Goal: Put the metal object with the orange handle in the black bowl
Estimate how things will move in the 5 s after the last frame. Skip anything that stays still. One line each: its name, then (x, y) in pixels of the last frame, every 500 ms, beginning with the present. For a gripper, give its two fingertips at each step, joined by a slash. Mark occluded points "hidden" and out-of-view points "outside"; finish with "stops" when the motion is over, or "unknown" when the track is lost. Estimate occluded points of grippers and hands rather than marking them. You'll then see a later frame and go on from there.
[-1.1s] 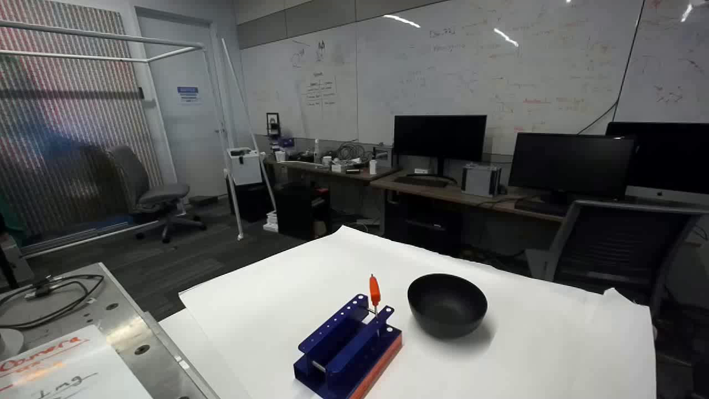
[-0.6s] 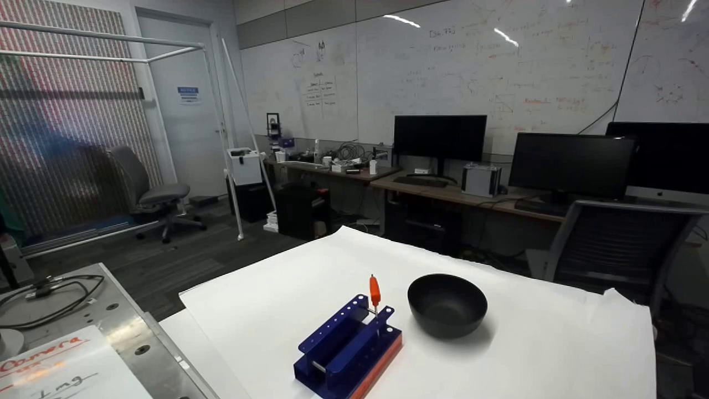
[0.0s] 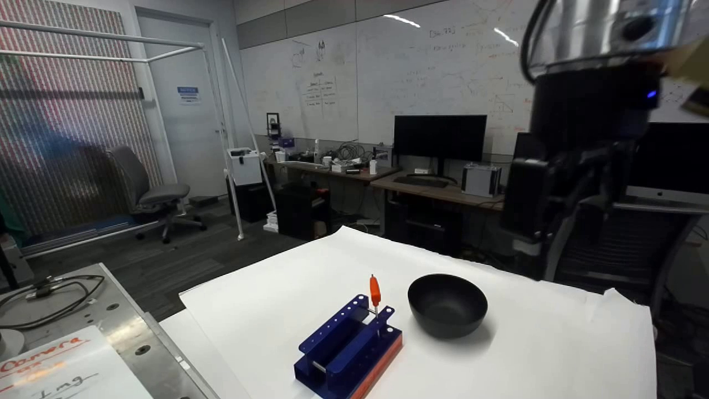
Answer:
orange-handled screwdriver: (376, 300) (376, 300) (376, 300) (376, 300) (376, 300) (376, 300) (376, 290) (380, 273) (440, 251) (442, 267) (444, 283)
gripper: (587, 244)/(539, 271) (485, 267)/(427, 289) (413, 283)/(358, 295) (398, 285)/(348, 290) (396, 288)/(350, 290) (387, 299)/(361, 300) (377, 300)/(368, 301) (380, 268)/(369, 270) (445, 240)/(433, 245) (440, 258)/(430, 262) (444, 267)/(435, 270)

